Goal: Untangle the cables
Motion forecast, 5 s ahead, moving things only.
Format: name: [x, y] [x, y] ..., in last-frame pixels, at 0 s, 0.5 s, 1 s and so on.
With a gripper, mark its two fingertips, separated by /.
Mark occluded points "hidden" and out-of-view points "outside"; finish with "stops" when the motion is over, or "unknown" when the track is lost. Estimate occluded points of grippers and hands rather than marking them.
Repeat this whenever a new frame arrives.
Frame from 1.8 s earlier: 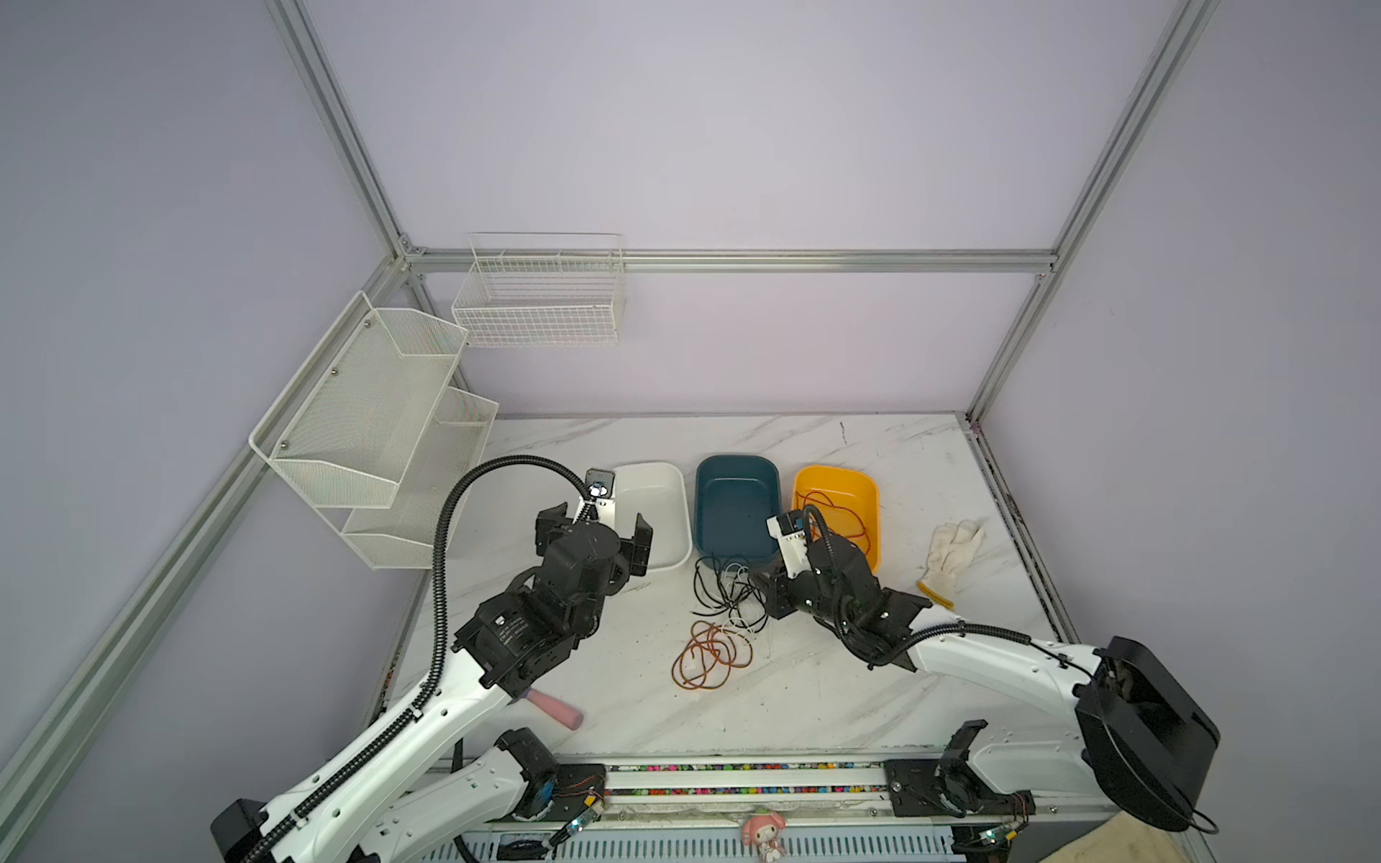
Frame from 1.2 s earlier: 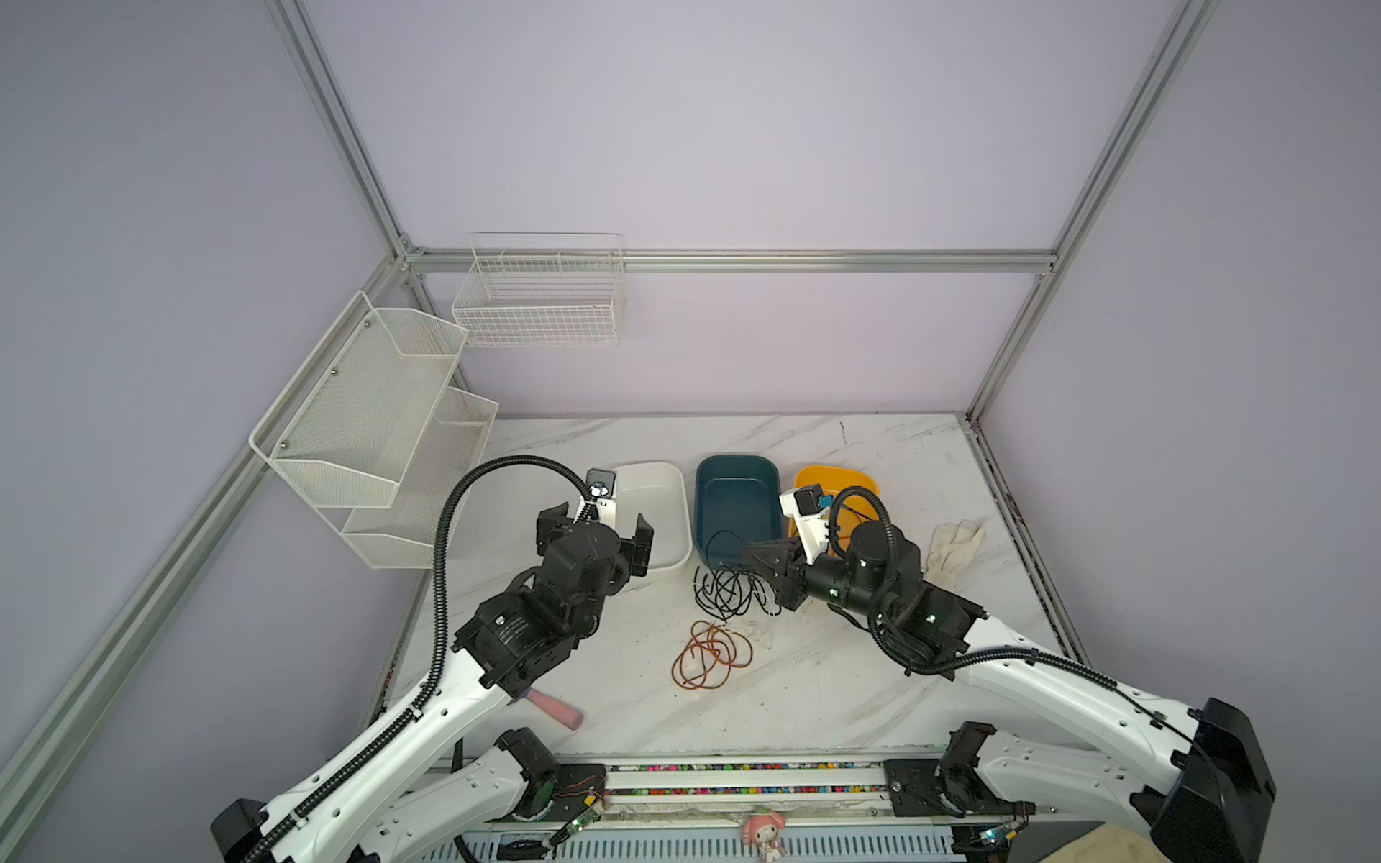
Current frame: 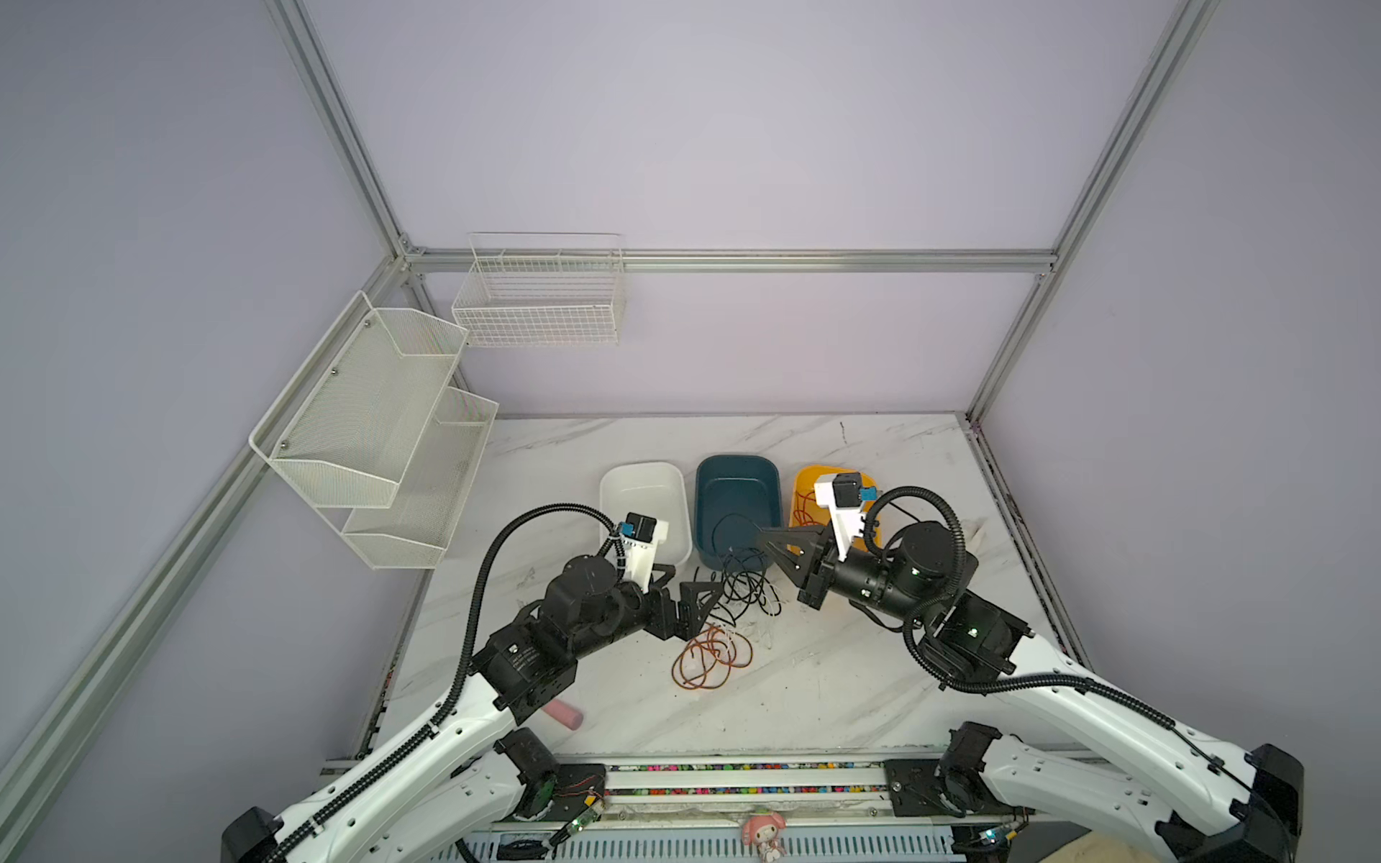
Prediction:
long black cable: [732, 570] [734, 570] [736, 571] [738, 576] [738, 580] [738, 580] [738, 580] [740, 580] [754, 570] [770, 561] [751, 563]
robot's left gripper: [676, 570]/[721, 588] [694, 579]/[728, 595] [694, 573]/[722, 584] [692, 581]/[717, 590] [701, 587]/[729, 598] [715, 589]/[740, 602] [711, 585]/[730, 593] [715, 584]/[721, 586] [713, 590]/[714, 590] [689, 604]/[690, 604] [668, 617]/[669, 617]
robot's right gripper: [756, 538]/[757, 536] [754, 540]/[755, 538] [755, 545]/[756, 544] [764, 539]/[765, 537] [767, 537]/[768, 535] [764, 537]/[765, 535] [763, 541]/[764, 539] [762, 549]/[762, 547] [776, 538]/[776, 536] [840, 495]/[841, 494] [819, 497]/[821, 497]

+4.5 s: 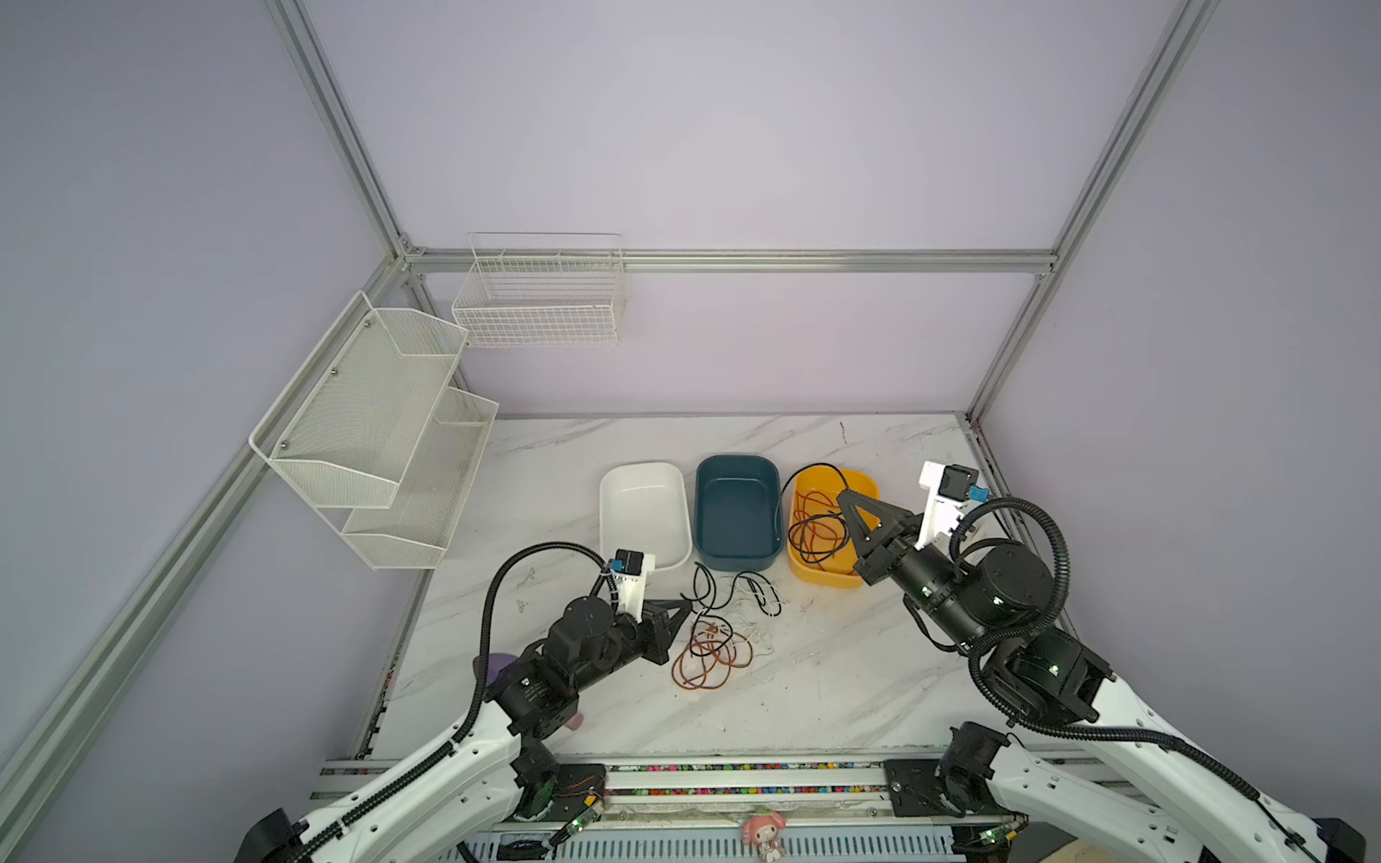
long black cable: [770, 561] [751, 563] [714, 574] [693, 565] [668, 554] [656, 567] [649, 554] [654, 563] stops
robot's left gripper: [689, 604]/[690, 604] [668, 617]/[669, 617] [651, 594]/[653, 595] [636, 596]/[637, 597] stops
robot's right gripper: [840, 495]/[841, 494] [819, 497]/[821, 497] [776, 502]/[778, 501] [743, 481]/[745, 481] [694, 480]/[696, 479] [651, 509]/[652, 508] [639, 487]/[641, 487] [650, 501]/[652, 500] [651, 494]/[664, 491] [692, 526]/[705, 516] [716, 608]/[728, 591]

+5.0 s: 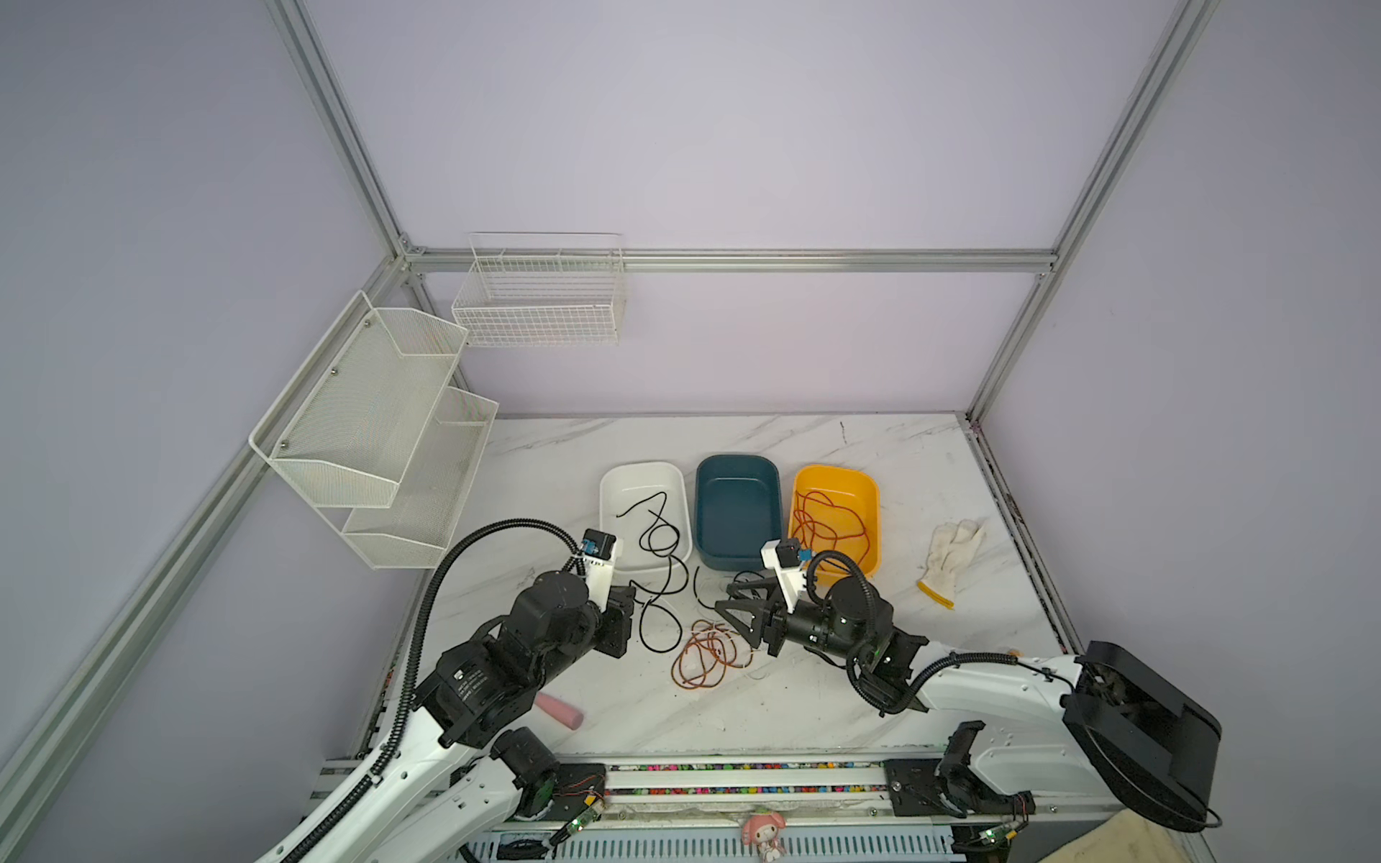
long black cable: [658, 565] [658, 565] [658, 565] [656, 565] [651, 564] [642, 557] [632, 542] [643, 531] [654, 520] [656, 533] [654, 535]
thin white cable: [686, 611] [686, 611] [686, 611] [691, 606] [707, 595] [730, 585] [748, 581] [768, 575] [788, 569] [798, 550] [790, 539]
robot's left gripper: [633, 592]/[634, 592] [634, 592]/[635, 592] [634, 592]/[636, 593] [632, 591]/[633, 591] [614, 584]/[616, 585] [602, 574]/[603, 574] [583, 533]/[585, 534] [634, 500]/[636, 501] [631, 497]/[633, 497] [635, 551]/[636, 551] [628, 552]/[631, 551]
robot's right gripper: [716, 608]/[728, 591] [683, 637]/[696, 619] [673, 624]/[678, 619] [684, 610]/[685, 609] [718, 603]/[720, 602] [743, 589]/[744, 589] [755, 586]/[757, 585] [775, 575]/[776, 574] [792, 567]/[793, 566] [799, 536]/[800, 535] [790, 521]/[791, 520]

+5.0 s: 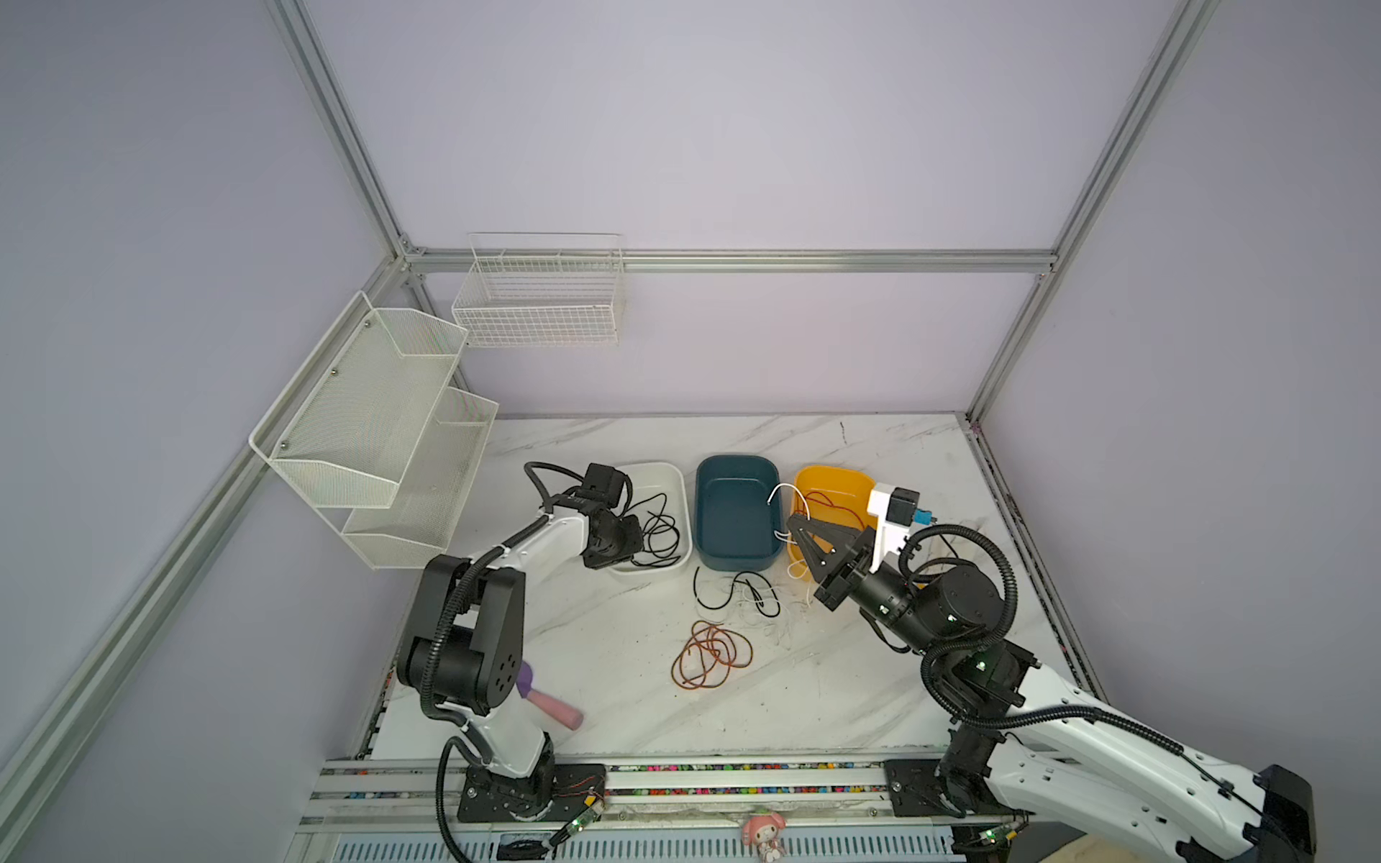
thin white cable: [790, 539] [773, 535] [756, 521] [740, 507] [741, 495] [751, 491] [760, 494] [758, 496] [752, 498] [745, 502] [738, 509]
robot's left gripper: [628, 552]/[631, 551] [617, 540]/[636, 534] [580, 490]/[626, 479] [527, 521]/[589, 510] [519, 522]/[582, 511] [527, 523]/[589, 513] [534, 523]/[595, 515] [537, 523]/[598, 516] stops
robot's right gripper: [790, 521]/[791, 520] [769, 520]/[770, 519] [743, 499]/[745, 499] [727, 478]/[728, 478] [734, 457]/[736, 457] [745, 460]/[746, 460] [752, 462]/[753, 462] [744, 466]/[745, 466] [740, 475]/[741, 475] [738, 485]/[741, 485] [734, 496]/[741, 497]

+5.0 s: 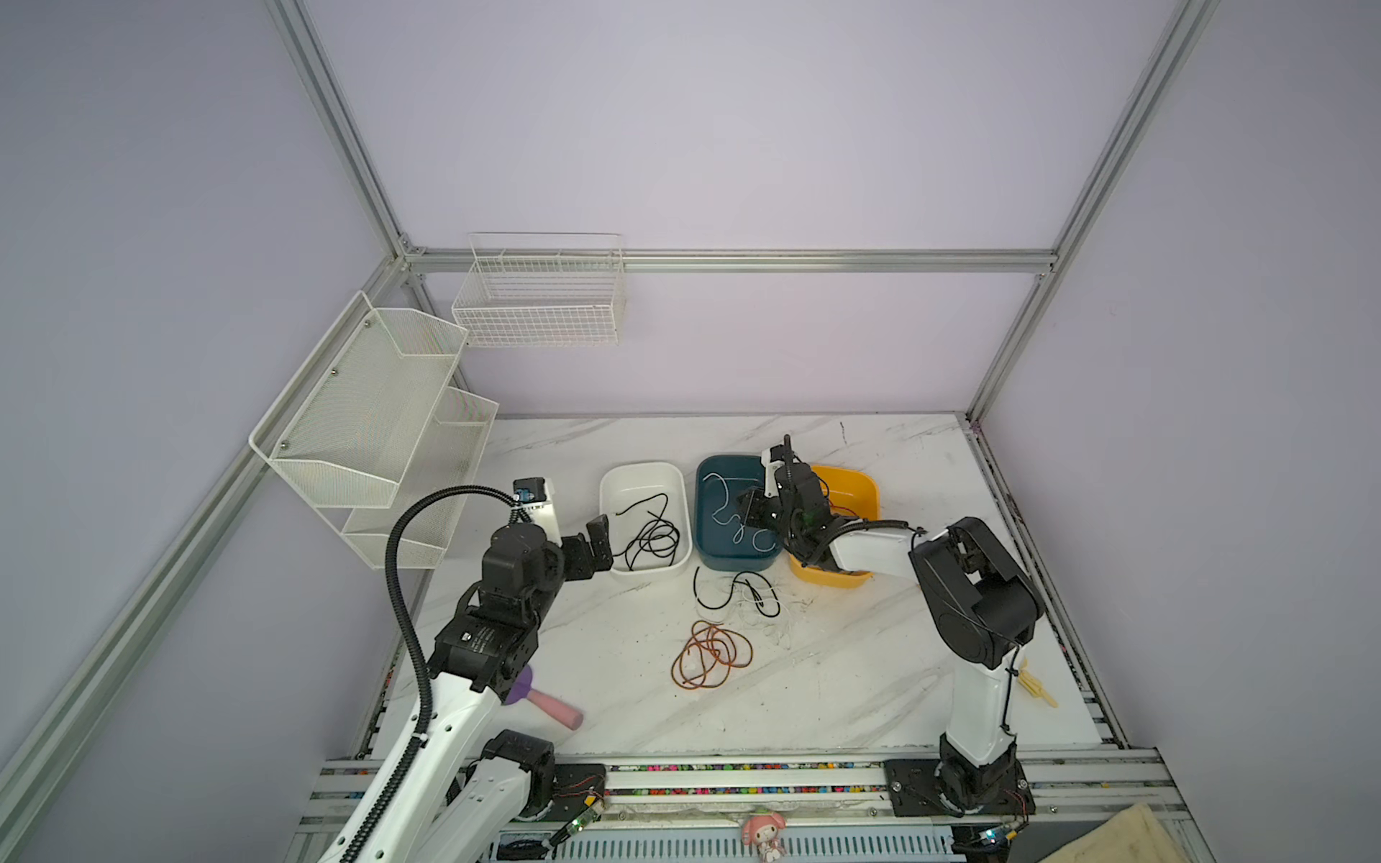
robot's left gripper: [545, 525]/[605, 519] [549, 526]/[608, 521] [552, 531]/[611, 526] [565, 545]/[622, 541] [624, 590]/[677, 586] [669, 627]/[710, 626] [685, 635]/[706, 635] [694, 635]/[697, 635] [692, 633]/[693, 633] [682, 639]/[716, 641] [687, 654]/[706, 656]
robot's right gripper: [734, 496]/[741, 497] [733, 481]/[745, 482] [718, 496]/[729, 497] [723, 509]/[735, 509] [746, 556]/[759, 553] [759, 566]/[773, 563] [762, 566]/[777, 563] [762, 566]/[778, 563] [760, 568]/[787, 563] stops

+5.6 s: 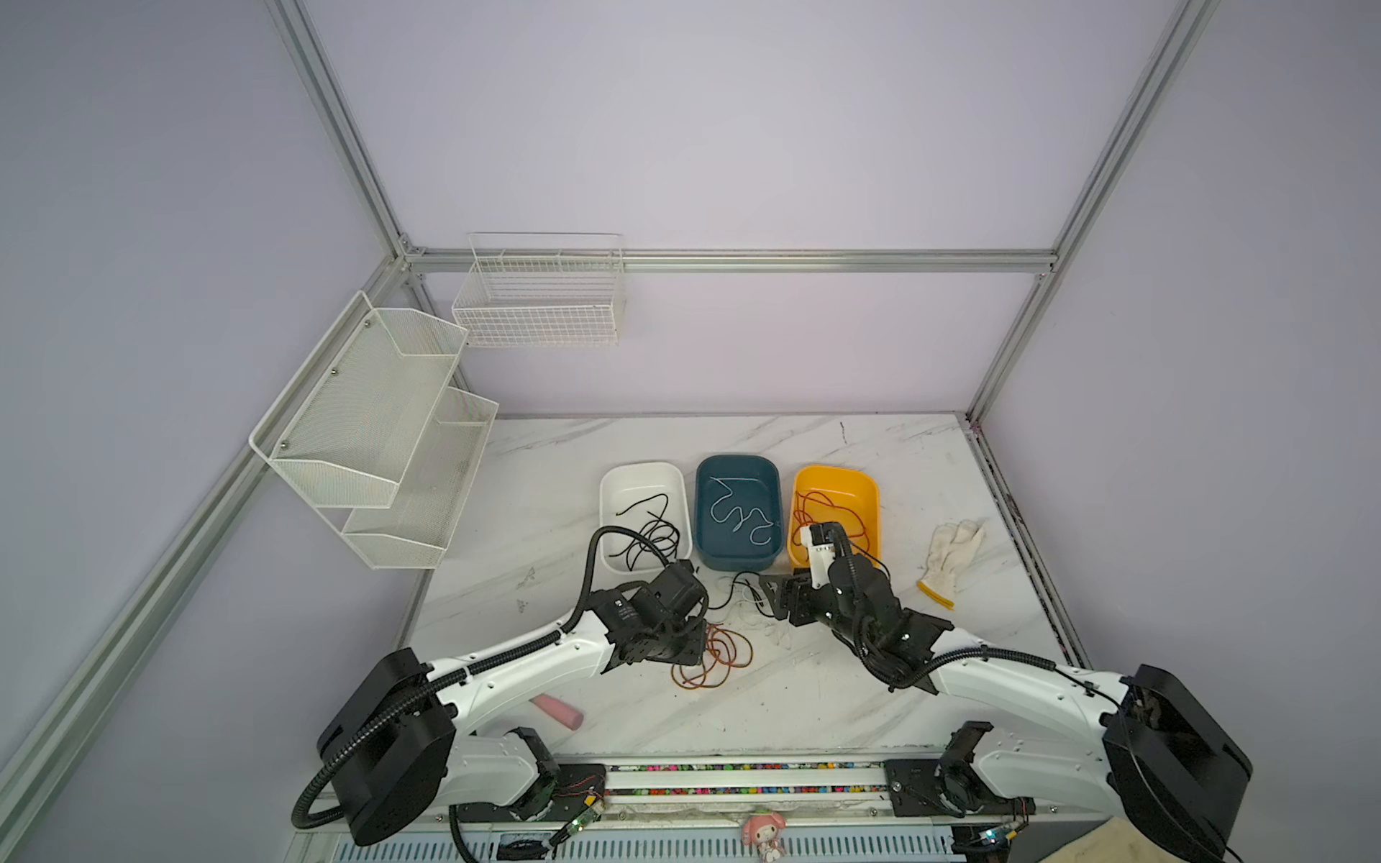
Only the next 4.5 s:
red cable: [710, 654] [710, 654] [715, 641] [714, 626] [718, 606] [717, 600] [712, 594] [712, 600] [722, 578] [732, 557]
robot's left gripper: [687, 644]/[701, 646] [694, 644]/[695, 644] [706, 607]/[708, 608] [703, 585]/[705, 585] [699, 563]/[700, 563] [701, 563]/[702, 563] [695, 558]/[696, 558] [652, 537]/[654, 537] [634, 473]/[636, 473] [679, 425]/[681, 425]
robot's right gripper: [761, 579]/[794, 573] [760, 582]/[793, 575] [743, 600]/[770, 588] [735, 619]/[756, 600] [743, 634]/[757, 612] [733, 619]/[741, 610] [733, 610]/[735, 608] [750, 626]/[751, 626] [762, 631]/[763, 631] [766, 621]/[770, 620]

